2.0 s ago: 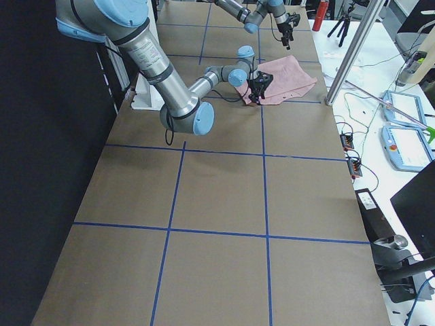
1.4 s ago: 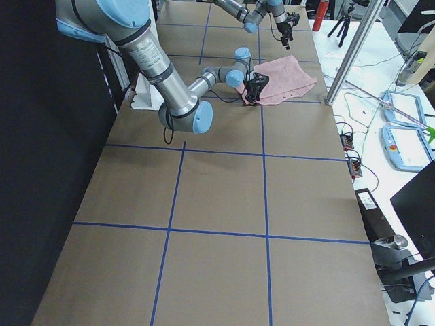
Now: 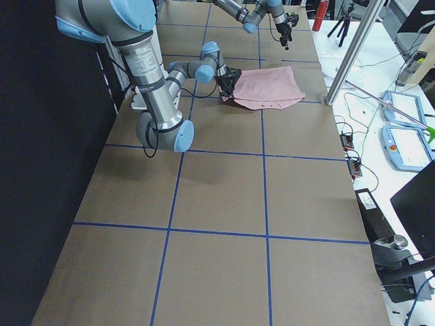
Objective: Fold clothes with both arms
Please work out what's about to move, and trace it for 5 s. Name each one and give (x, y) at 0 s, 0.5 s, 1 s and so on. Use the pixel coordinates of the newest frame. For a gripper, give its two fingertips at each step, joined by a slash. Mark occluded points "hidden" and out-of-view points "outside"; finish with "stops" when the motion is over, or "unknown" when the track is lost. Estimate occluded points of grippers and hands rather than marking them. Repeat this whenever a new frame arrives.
pink shirt: (264, 88) (256, 92) (247, 96) (241, 99) stops
robot's left gripper: (290, 44)/(287, 52) (290, 44)/(286, 52) (290, 45)/(286, 52) (283, 44)/(279, 51) (261, 43)/(258, 47) (233, 45)/(231, 47) (218, 60)/(219, 63) (205, 72)/(206, 75) (201, 77)/(202, 81) stops
robot's right gripper: (234, 100)/(234, 100) (209, 106)/(209, 106) (206, 108)/(205, 110) (208, 95)/(203, 106) (209, 93)/(205, 107) (216, 95)/(211, 109) stops

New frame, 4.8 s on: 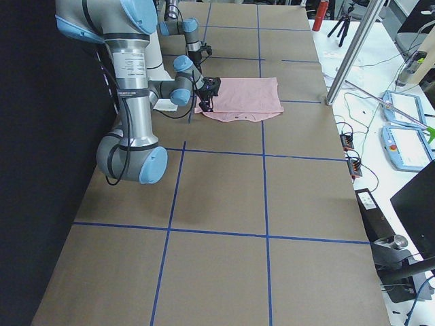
robot's left gripper: (199, 79)/(200, 82) (199, 80)/(200, 83) (199, 82)/(199, 82) (199, 82)/(199, 82) (199, 81)/(199, 81) (199, 81)/(199, 81) (199, 81)/(199, 81) (199, 81)/(199, 81) (199, 81)/(199, 81) (199, 81)/(199, 81) (197, 71)/(197, 71)
robot's right gripper: (217, 97)/(212, 111) (217, 97)/(212, 112) (217, 98)/(212, 112) (215, 101)/(210, 111) (211, 104)/(207, 112) (208, 106)/(205, 113) (206, 107)/(203, 113) (206, 109)/(203, 115) (205, 111)/(204, 114) (205, 113)/(204, 113) (203, 101)/(202, 101)

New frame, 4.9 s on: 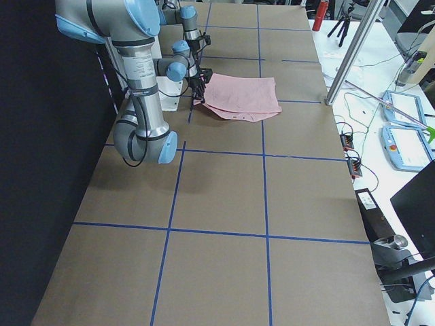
pink shirt: (239, 97) (221, 97) (222, 98) (226, 101) (230, 103) stops
robot's left gripper: (198, 73)/(198, 73) (190, 53)/(190, 53) (206, 57)/(206, 57) (229, 67)/(229, 67) (240, 76)/(240, 76) (242, 79)/(242, 79) (243, 68)/(242, 73) (243, 64)/(241, 70) stops
robot's right gripper: (204, 103)/(204, 103) (192, 85)/(192, 85) (203, 92)/(203, 92) (226, 101)/(226, 101) (241, 108)/(241, 108) (246, 110)/(246, 111) (245, 97)/(243, 106) (230, 94)/(231, 104) (231, 102)/(232, 110) (248, 105)/(249, 112) (272, 107)/(272, 114)

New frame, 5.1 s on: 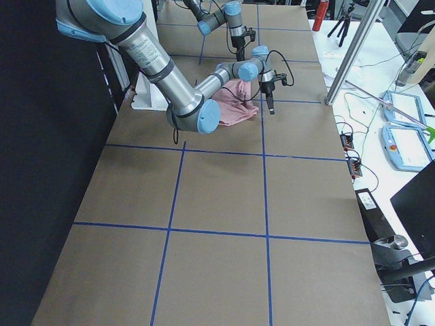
robot's left gripper: (243, 64)/(241, 70) (234, 75)/(234, 83) (233, 81)/(233, 89) (248, 75)/(248, 84) (264, 62)/(263, 71) (268, 57)/(265, 65) (268, 57)/(265, 65) (268, 57)/(265, 65) (267, 57)/(265, 65) (267, 57)/(265, 65) (258, 67)/(258, 74)
robot's right gripper: (274, 106)/(274, 114) (273, 100)/(274, 109) (272, 100)/(273, 109) (271, 100)/(273, 110) (263, 95)/(264, 104) (248, 99)/(248, 106) (244, 105)/(244, 109) (244, 107)/(243, 110) (247, 111)/(247, 111) (253, 113)/(252, 115) (259, 99)/(259, 107)

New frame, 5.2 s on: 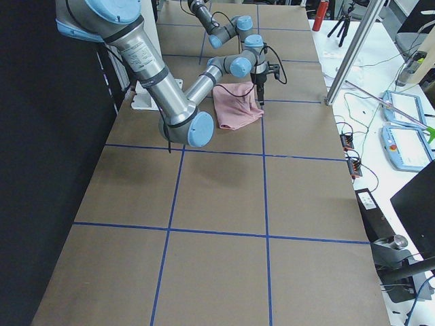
robot's left gripper: (252, 73)/(254, 80) (251, 84)/(253, 88) (248, 87)/(250, 92) (248, 89)/(249, 90) (251, 87)/(251, 87) (254, 83)/(255, 85) (254, 62)/(253, 70) (259, 29)/(255, 37) (262, 1)/(256, 9) outside/(250, 5) outside
robot's right gripper: (261, 95)/(262, 105) (263, 96)/(263, 107) (263, 99)/(263, 109) (262, 99)/(263, 110) (263, 99)/(263, 110) (262, 100)/(262, 111) (264, 102)/(265, 112) (273, 120)/(280, 133) (261, 174)/(270, 193) (235, 204)/(239, 226) (227, 208)/(229, 231)

